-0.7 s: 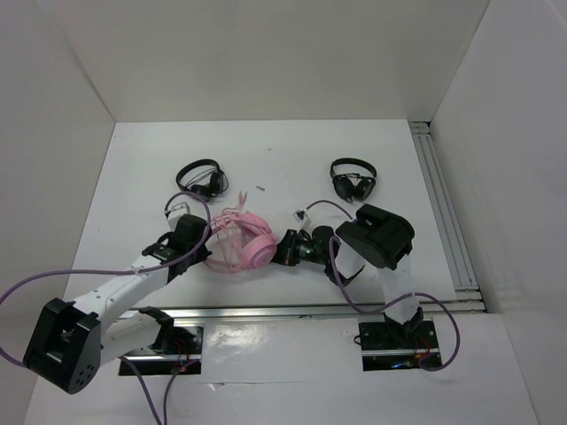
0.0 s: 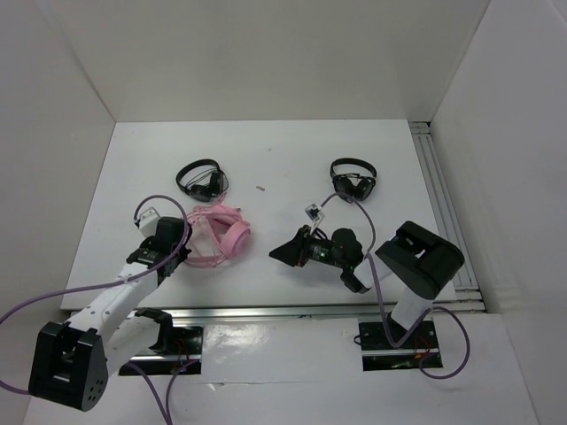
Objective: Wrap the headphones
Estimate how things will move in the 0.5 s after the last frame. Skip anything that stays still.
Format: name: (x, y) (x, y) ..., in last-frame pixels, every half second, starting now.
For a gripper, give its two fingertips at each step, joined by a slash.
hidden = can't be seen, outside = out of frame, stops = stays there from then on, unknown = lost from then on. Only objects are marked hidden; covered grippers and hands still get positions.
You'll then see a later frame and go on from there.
robot's left gripper: (178, 251)/(178, 251) (168, 258)/(176, 250)

